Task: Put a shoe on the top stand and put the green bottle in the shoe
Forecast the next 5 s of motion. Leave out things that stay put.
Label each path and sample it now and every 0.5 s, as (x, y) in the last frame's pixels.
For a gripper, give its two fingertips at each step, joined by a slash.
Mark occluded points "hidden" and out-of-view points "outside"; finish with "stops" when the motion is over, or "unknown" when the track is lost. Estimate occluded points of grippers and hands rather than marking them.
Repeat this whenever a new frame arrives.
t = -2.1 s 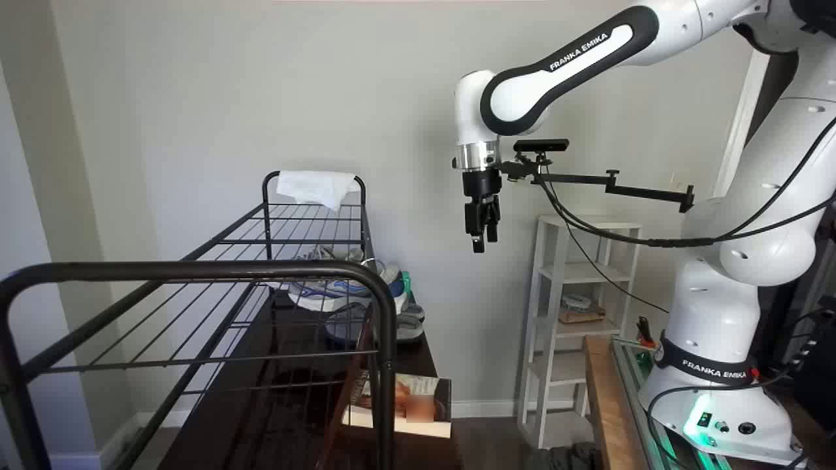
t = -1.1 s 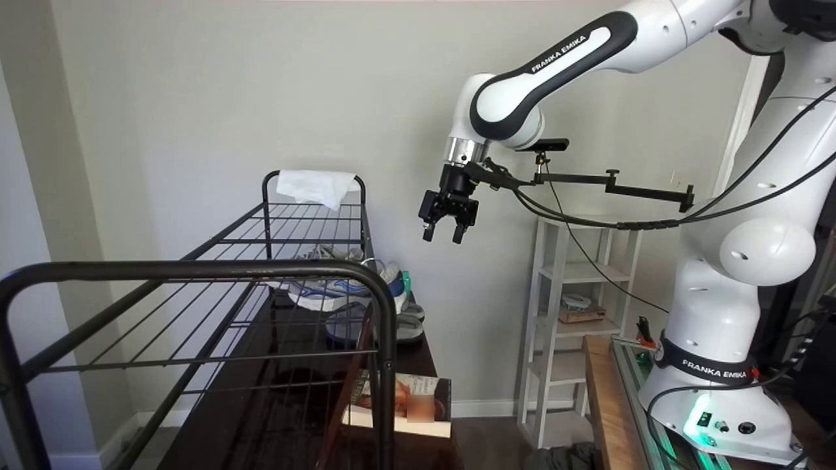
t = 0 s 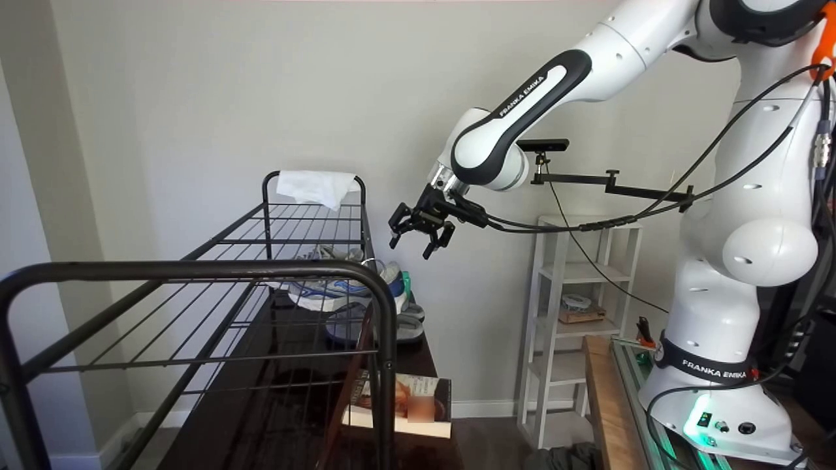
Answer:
gray and blue running shoe: (345, 287) (345, 287) (345, 287) (353, 288) (371, 295) (385, 302) (395, 307) (416, 283) (438, 259) (451, 236) (429, 216)
brown wooden hanger: (353, 375) (353, 375) (353, 375) (355, 375) (360, 376) (361, 376) (359, 376) (350, 373) (341, 370) (333, 368) (333, 368)
gripper: (424, 256)/(393, 246) (423, 270)/(393, 260) (416, 270)/(388, 259) (419, 279)/(390, 269) (426, 306)/(400, 302) (421, 309)/(411, 308) (425, 309)/(421, 309) (449, 288)/(444, 289) (463, 242)/(459, 243) (493, 204)/(488, 206) (461, 171)/(455, 171)

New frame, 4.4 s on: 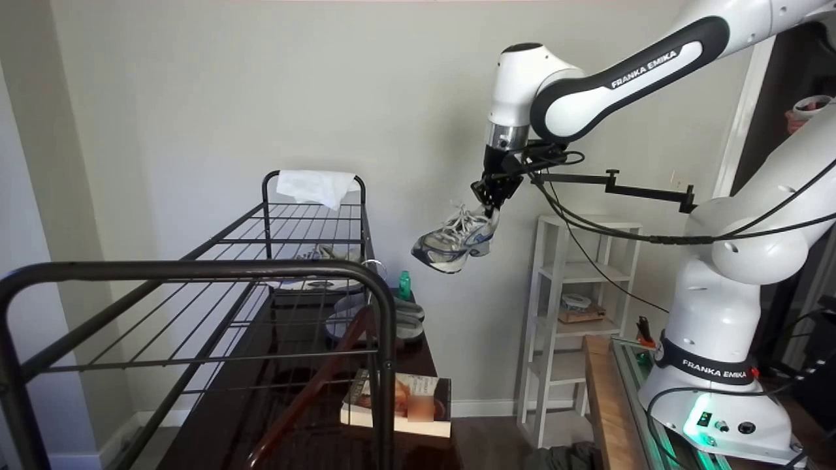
gray and blue running shoe: (456, 240) (433, 220) (411, 200) (378, 203) (333, 158) (296, 173) (290, 197) (302, 214) (313, 226) stops
gripper: (493, 214)/(488, 216) (471, 174)/(466, 174) (458, 178)/(453, 178) (438, 195)/(432, 194) (408, 151)/(401, 150) (370, 164)/(363, 163) (363, 187)/(355, 187) (383, 198)/(367, 199) (392, 169)/(353, 168) (418, 146)/(381, 137) (469, 194)/(438, 192)

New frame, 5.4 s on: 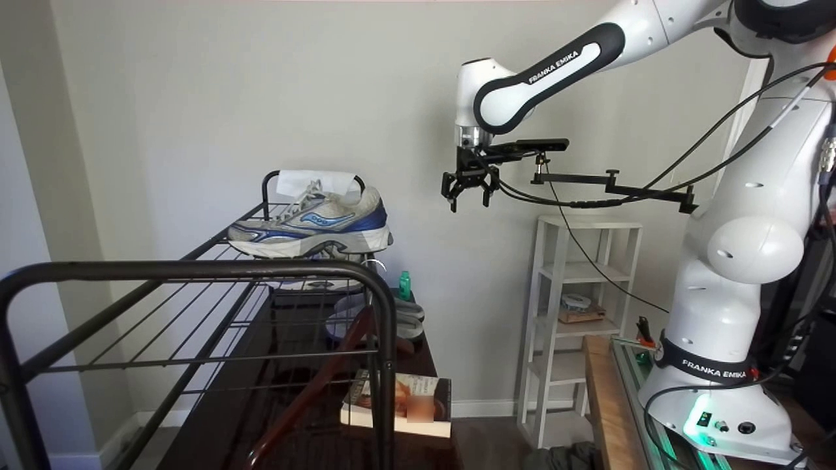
gripper: (485, 205)/(455, 210) (491, 207)/(466, 215) (502, 224)/(485, 237) (490, 243)/(470, 255) (492, 249)/(475, 262) (469, 246)/(460, 263) (466, 246)/(456, 263) (452, 240)/(443, 257) (441, 241)/(432, 257) (433, 239)/(424, 255) (419, 246)/(412, 263)

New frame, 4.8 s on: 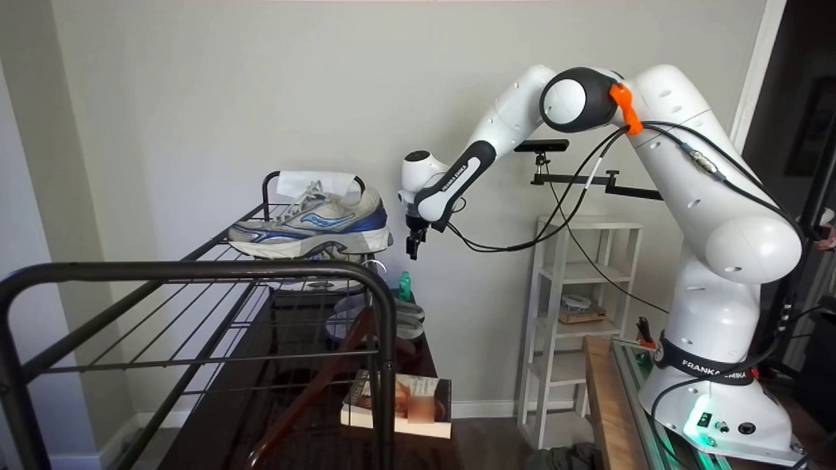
small green bottle: (405, 286) (405, 286) (405, 286) (405, 286) (405, 286) (405, 286) (405, 286) (405, 282) (405, 262) (404, 231) (395, 204)
gripper: (423, 241)/(414, 257) (412, 252)/(406, 270) (409, 262)/(404, 278) (411, 271)/(406, 287) (408, 275)/(402, 290) (409, 275)/(402, 289) (409, 280)/(405, 289) (408, 283)/(406, 287) (406, 262)/(406, 266) (411, 232)/(413, 236) (387, 200)/(390, 205)

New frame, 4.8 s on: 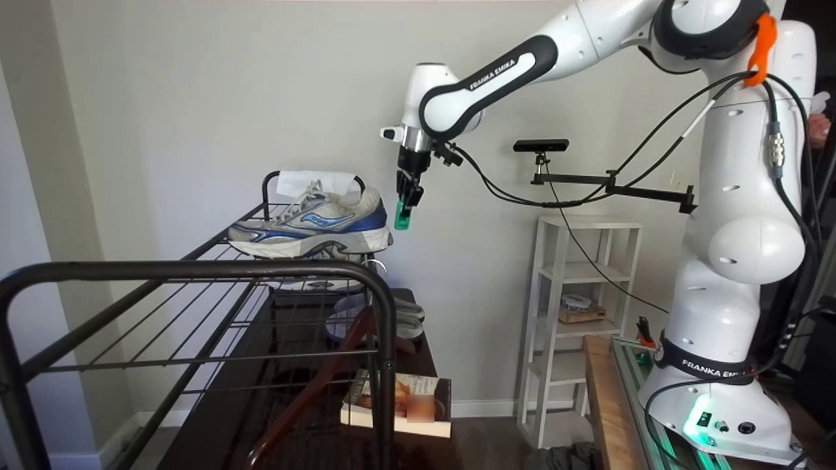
small green bottle: (404, 211) (383, 193) (362, 175) (354, 161) (366, 161) (362, 183) (349, 185) (346, 181) (353, 180) stops
gripper: (403, 212)/(406, 216) (358, 193)/(362, 198) (340, 192)/(345, 197) (355, 149)/(362, 156) (366, 161)/(372, 168) (361, 195)/(368, 201) (344, 185)/(352, 194) (340, 182)/(348, 192) (350, 166)/(358, 176) (362, 174)/(369, 185) (355, 179)/(363, 188)

